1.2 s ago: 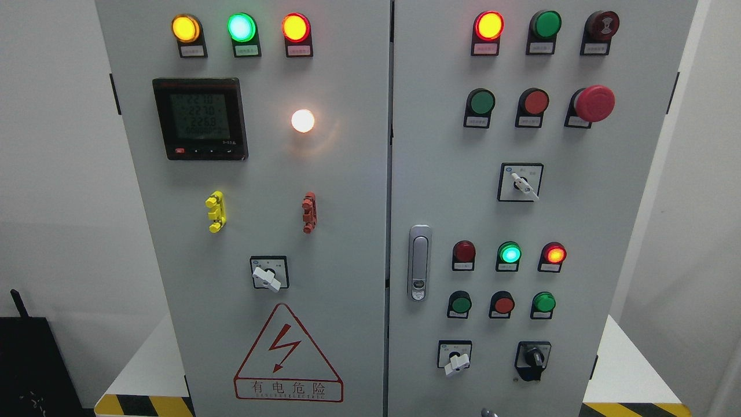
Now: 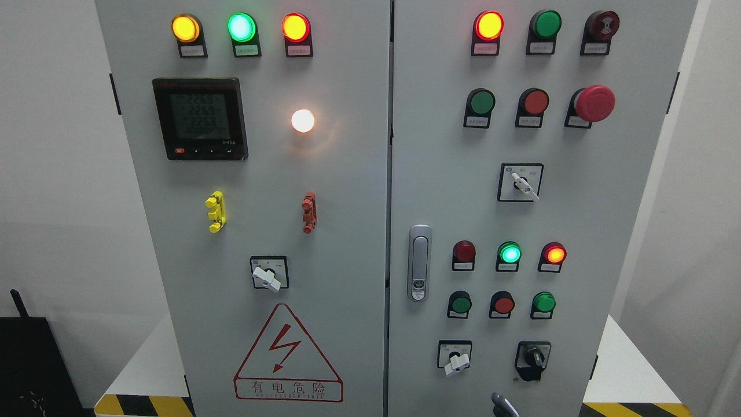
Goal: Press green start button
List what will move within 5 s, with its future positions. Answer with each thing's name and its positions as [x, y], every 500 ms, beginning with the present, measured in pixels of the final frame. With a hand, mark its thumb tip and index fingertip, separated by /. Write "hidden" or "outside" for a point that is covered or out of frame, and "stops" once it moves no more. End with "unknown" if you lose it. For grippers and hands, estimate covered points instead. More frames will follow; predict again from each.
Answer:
grey robot hand: [482, 416]/[494, 396] [482, 416]/[501, 375] [481, 416]/[505, 355] [477, 407]/[501, 340] [475, 390]/[499, 326] [470, 381]/[492, 318] [457, 374]/[476, 314] [449, 367]/[465, 309] stops

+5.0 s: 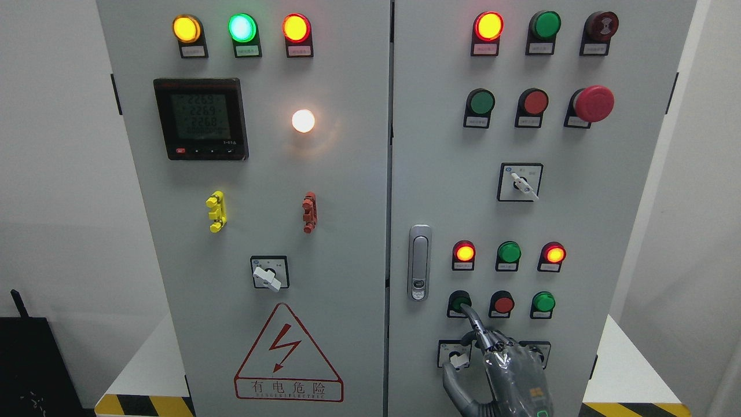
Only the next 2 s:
grey robot hand: [447, 364]/[463, 305] [452, 371]/[465, 313] [466, 381]/[481, 325] [479, 398]/[495, 343] [483, 411]/[496, 357]

